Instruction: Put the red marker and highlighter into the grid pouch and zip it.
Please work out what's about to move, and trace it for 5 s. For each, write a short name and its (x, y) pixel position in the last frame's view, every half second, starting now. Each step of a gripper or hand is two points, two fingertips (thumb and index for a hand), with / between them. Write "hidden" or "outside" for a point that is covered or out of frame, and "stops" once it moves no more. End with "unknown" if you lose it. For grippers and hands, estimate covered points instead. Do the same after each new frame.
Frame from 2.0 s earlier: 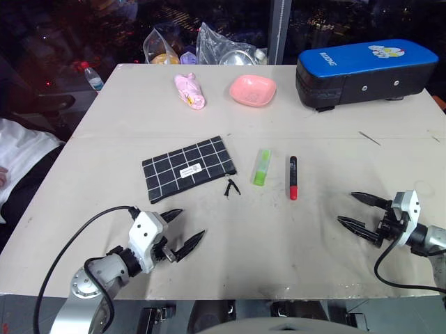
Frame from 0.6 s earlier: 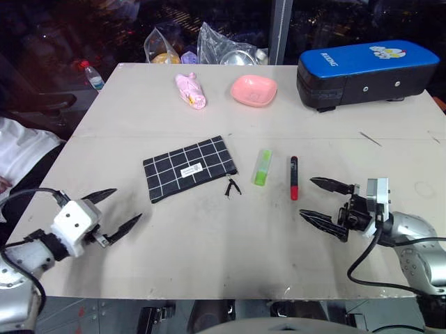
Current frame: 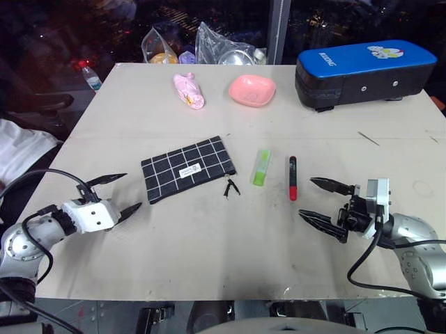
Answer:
black grid pouch: (189, 169) (201, 165) (218, 153) (230, 141) (234, 135) (237, 131) (244, 131) (254, 137) (261, 138) stops
red-capped marker: (293, 178) (304, 180) (300, 180) (297, 179) (296, 179) (296, 179) (296, 179) (295, 178) stops
green highlighter: (262, 167) (273, 168) (269, 168) (266, 167) (266, 167) (266, 167) (266, 167) (264, 166) (261, 166) stops
left gripper: (128, 173)/(142, 202) (155, 165)/(162, 194) (191, 152)/(196, 180) (209, 137)/(216, 163) (215, 129)/(224, 150) (227, 130)/(232, 141) (230, 133)/(233, 138) (237, 142)/(240, 146) (242, 146)/(246, 148) (242, 144)/(245, 147) (241, 142)/(245, 145)
right gripper: (309, 179)/(299, 211) (311, 175)/(300, 207) (313, 175)/(300, 206) (314, 173)/(299, 203) (321, 161)/(301, 186) (325, 158)/(304, 182) (325, 154)/(302, 175) (308, 140)/(287, 150) (298, 130)/(284, 135) (293, 125)/(287, 128) (286, 129)/(282, 131)
human hand: (4, 186)/(1, 192) (29, 174)/(24, 181) (30, 178)/(24, 186) (27, 182)/(21, 190) (25, 184)/(17, 191) (24, 182)/(15, 189) (23, 182)/(14, 189) (21, 181)/(12, 188) (17, 184)/(8, 192) (15, 184)/(6, 193) (14, 182)/(4, 191)

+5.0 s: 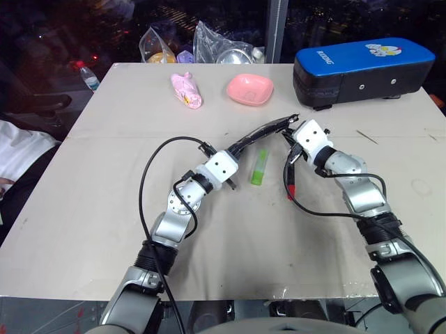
black grid pouch: (261, 135) (261, 136) (260, 136) (259, 138) (256, 143) (258, 141) (256, 142) (256, 145) (253, 145) (253, 144) (252, 141)
left gripper: (241, 142)/(245, 145) (242, 141)/(245, 144) (242, 141)/(245, 144) (240, 141)/(244, 143) (241, 140)/(244, 143) (239, 143)/(242, 145) (241, 149)/(245, 152) (245, 154)/(249, 157) (242, 154)/(246, 157) stops
right gripper: (286, 129)/(282, 131) (277, 136)/(275, 139) (271, 141)/(269, 144) (263, 146)/(261, 150) (253, 150)/(251, 154) (259, 146)/(257, 150) (262, 149)/(261, 152) (260, 155)/(259, 159) (285, 135)/(279, 147) (287, 131)/(284, 135) (277, 130)/(274, 134)

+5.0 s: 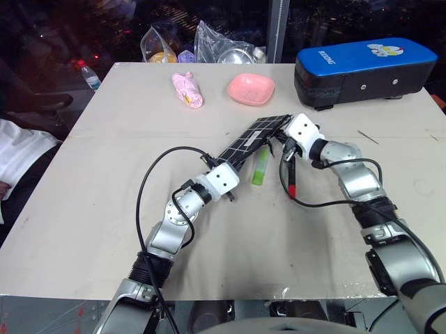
black grid pouch: (252, 141) (254, 143) (252, 143) (248, 144) (243, 143) (241, 141) (251, 137) (249, 136) (251, 136) (256, 138) (265, 141)
red-capped marker: (291, 177) (291, 177) (291, 177) (291, 177) (291, 177) (291, 177) (291, 177) (291, 177) (288, 175) (293, 162) (289, 146)
left gripper: (242, 152)/(245, 155) (242, 152)/(245, 154) (242, 152)/(245, 154) (239, 150)/(242, 153) (240, 148)/(243, 150) (240, 147)/(244, 150) (235, 144)/(238, 147) (230, 144)/(233, 147) (231, 145)/(235, 147) (235, 145)/(238, 148) (240, 146)/(243, 150)
right gripper: (277, 130)/(274, 134) (290, 126)/(287, 130) (282, 134)/(279, 137) (251, 145)/(250, 149) (245, 147)/(246, 152) (242, 144)/(243, 154) (267, 118)/(254, 150) (301, 178)/(280, 186) (295, 180)/(287, 186) (302, 164)/(297, 170) (301, 141)/(299, 150)

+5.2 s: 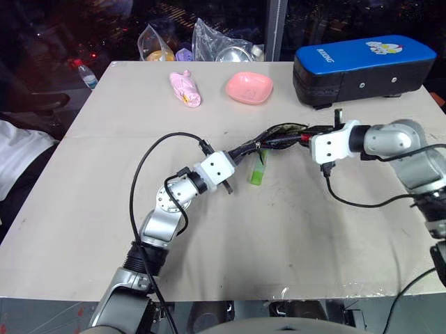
black grid pouch: (268, 142) (266, 136) (257, 127) (242, 119) (236, 119) (236, 123) (241, 125) (255, 130) (270, 134) (277, 139) (280, 135)
red-capped marker: (287, 139) (272, 135) (261, 134) hidden hidden hidden hidden (232, 137) hidden hidden hidden
green highlighter: (260, 166) (260, 166) (260, 166) (259, 166) (255, 164) (249, 160) (272, 142) (296, 123) (286, 133) (279, 140) (277, 141)
left gripper: (242, 147)/(245, 150) (244, 140)/(247, 143) (235, 132)/(238, 135) (217, 126)/(221, 130) (211, 127)/(215, 130) (212, 130)/(216, 134) (218, 133)/(222, 137) (234, 138)/(237, 142) (248, 142)/(251, 146) (257, 144)/(260, 148) (256, 142)/(259, 145)
right gripper: (301, 132)/(300, 141) (283, 120)/(272, 141) (276, 113)/(257, 143) (275, 134)/(256, 156) (262, 167)/(247, 171) (255, 167)/(247, 172) (282, 146)/(275, 153) (306, 122)/(302, 132) (290, 127)/(289, 138) (282, 132)/(282, 146) (291, 109)/(276, 146)

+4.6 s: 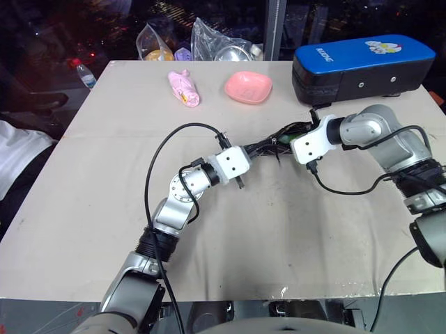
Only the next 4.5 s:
black grid pouch: (279, 141) (281, 134) (279, 143) (279, 148) (279, 149) (279, 150) (279, 153) (274, 155) (268, 157) (264, 159)
left gripper: (259, 145)/(262, 148) (255, 141)/(258, 145) (254, 146)/(257, 150) (254, 152)/(257, 155) (254, 155)/(257, 158) (255, 156)/(258, 159) (257, 159)/(260, 163) (247, 160)/(254, 171) (234, 161)/(247, 180) (221, 168)/(238, 191)
right gripper: (282, 132)/(282, 147) (293, 104)/(274, 145) (278, 141)/(262, 175) (272, 154)/(258, 173) (265, 161)/(259, 168) (272, 162)/(268, 166) (304, 155)/(301, 158) (324, 157)/(314, 164) (339, 161)/(321, 173) (349, 162)/(327, 180)

